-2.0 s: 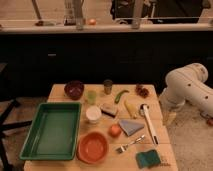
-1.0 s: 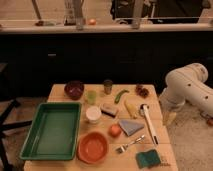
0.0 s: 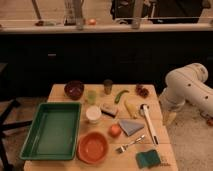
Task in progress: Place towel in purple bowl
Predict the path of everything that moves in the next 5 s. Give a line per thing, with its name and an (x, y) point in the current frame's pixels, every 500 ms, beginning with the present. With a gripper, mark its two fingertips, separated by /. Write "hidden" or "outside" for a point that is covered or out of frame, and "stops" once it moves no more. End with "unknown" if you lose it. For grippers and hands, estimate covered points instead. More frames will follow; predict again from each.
grey-blue folded towel: (130, 127) (130, 127) (130, 127) (130, 127) (130, 127) (130, 127) (130, 127) (130, 127) (130, 127) (131, 126) (134, 120)
robot's right gripper: (164, 125)/(158, 101) (164, 125)/(158, 101) (157, 130)/(147, 106) (151, 132)/(140, 108) (142, 131)/(131, 110) (138, 132)/(126, 112) (138, 133)/(127, 114) (137, 135)/(126, 116) (136, 136)/(125, 118) (134, 133)/(128, 121) (135, 120)/(135, 118)

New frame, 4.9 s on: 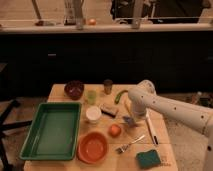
grey-blue folded towel: (133, 121) (135, 115) (135, 111) (128, 110) (118, 107) (108, 104) (98, 99) (86, 94) (83, 93) (81, 92) (79, 86)
robot's right gripper: (135, 123)/(133, 119) (141, 112)/(141, 111) (133, 112)/(133, 111) (134, 112)/(133, 111) (130, 111)/(130, 110) (112, 107)/(111, 106) (102, 98)/(102, 97) (89, 94)/(88, 93) (87, 93)/(86, 92) (85, 92)/(84, 91) (80, 86)/(80, 85)

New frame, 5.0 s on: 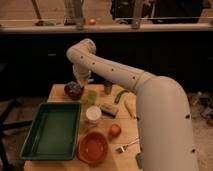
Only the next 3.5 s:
grey-blue folded towel: (79, 86) (79, 85) (74, 85) (72, 84) (72, 85) stops
robot's right gripper: (80, 86)/(80, 85) (81, 85)/(80, 84) (75, 85)/(75, 84) (73, 84)/(72, 83) (73, 86)/(72, 85) (72, 86)/(72, 85) (74, 89)/(70, 82) (77, 92)/(68, 78)

